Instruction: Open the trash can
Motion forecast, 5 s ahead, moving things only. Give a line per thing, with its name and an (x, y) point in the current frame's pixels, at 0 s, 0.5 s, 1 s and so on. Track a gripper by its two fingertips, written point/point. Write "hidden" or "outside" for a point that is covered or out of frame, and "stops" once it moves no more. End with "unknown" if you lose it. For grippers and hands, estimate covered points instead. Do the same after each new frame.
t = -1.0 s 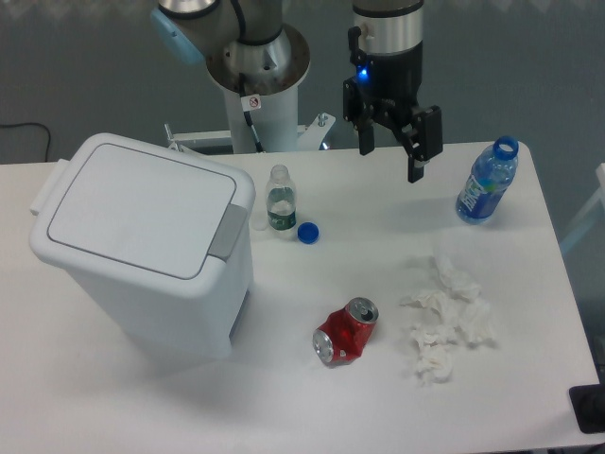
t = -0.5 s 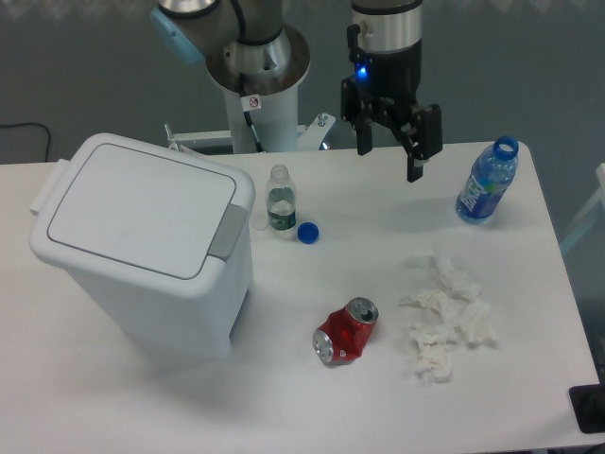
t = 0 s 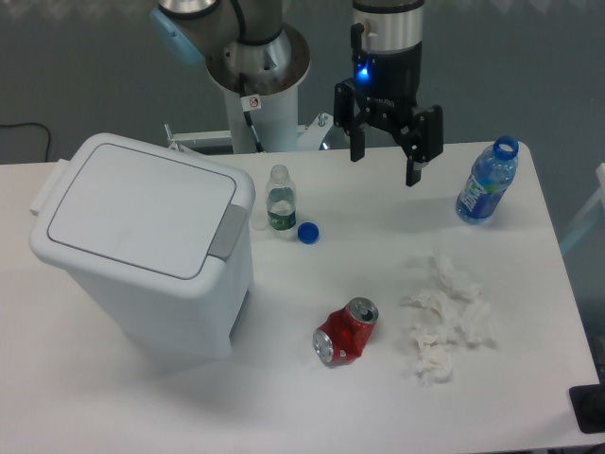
white trash can lid: (141, 210) (141, 210) (141, 210) (141, 210) (141, 210) (141, 210) (141, 210) (141, 210) (141, 210) (141, 210) (95, 153)
gripper: (410, 183)/(360, 160) (400, 195)/(335, 177) (388, 216)/(316, 202) (363, 230)/(291, 220) (344, 239)/(274, 233) (325, 240)/(259, 234) (312, 242)/(245, 235) (300, 245)/(234, 236) (300, 247)/(234, 238) stops

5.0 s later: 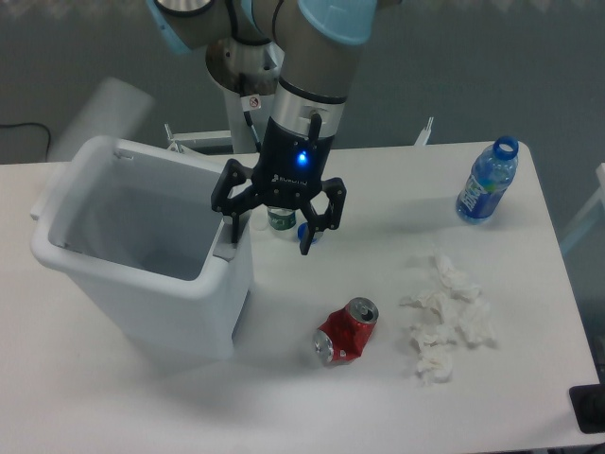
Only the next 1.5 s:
white trash can lid: (95, 153) (78, 153) (61, 153) (58, 153)
gripper: (301, 251)/(236, 242) (304, 250)/(238, 241) (353, 241)/(282, 231) (414, 248)/(349, 232)

